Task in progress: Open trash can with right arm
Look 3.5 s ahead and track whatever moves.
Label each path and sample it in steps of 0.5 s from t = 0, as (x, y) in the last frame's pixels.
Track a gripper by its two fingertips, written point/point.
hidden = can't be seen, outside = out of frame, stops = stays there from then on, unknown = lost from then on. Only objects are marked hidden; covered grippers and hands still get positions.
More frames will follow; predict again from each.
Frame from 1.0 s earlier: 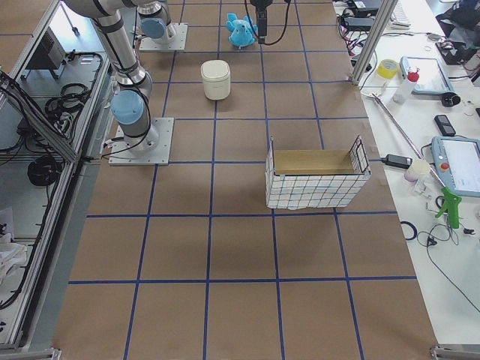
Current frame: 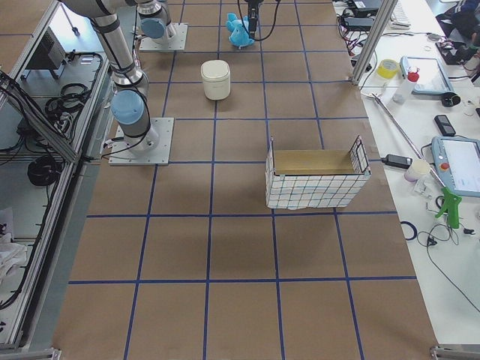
black robot gripper: (252, 39)/(253, 38) (239, 53)/(239, 51) (225, 66)/(226, 65) (223, 67)/(224, 66) (230, 57)/(231, 55) (238, 46)/(239, 45) (249, 46)/(249, 45) (255, 46)/(256, 44)

